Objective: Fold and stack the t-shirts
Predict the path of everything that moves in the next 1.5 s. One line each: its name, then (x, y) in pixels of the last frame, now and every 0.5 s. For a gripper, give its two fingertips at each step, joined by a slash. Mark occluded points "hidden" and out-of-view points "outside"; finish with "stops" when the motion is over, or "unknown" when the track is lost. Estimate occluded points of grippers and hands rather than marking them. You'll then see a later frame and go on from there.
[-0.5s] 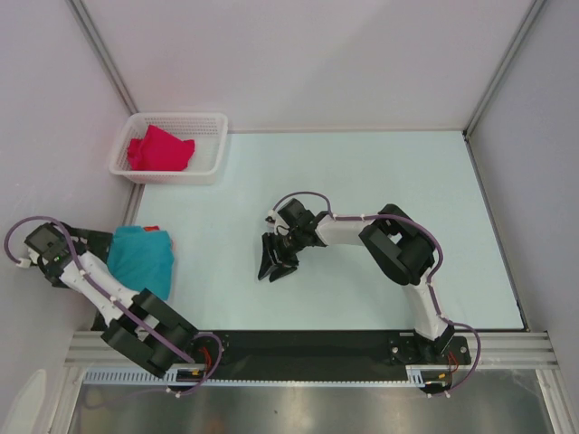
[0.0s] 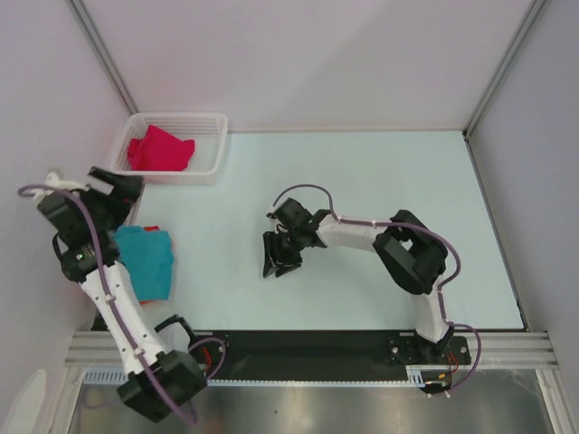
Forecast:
orange t-shirt: (142, 262) (127, 274) stops
robot's left gripper: (124, 203)/(140, 177) (256, 181)/(285, 182) (250, 179)/(282, 185) (229, 169)/(263, 180)
robot's right gripper: (264, 275)/(275, 274) (301, 207)/(318, 205) (317, 213)/(335, 213) (319, 194)/(337, 198)

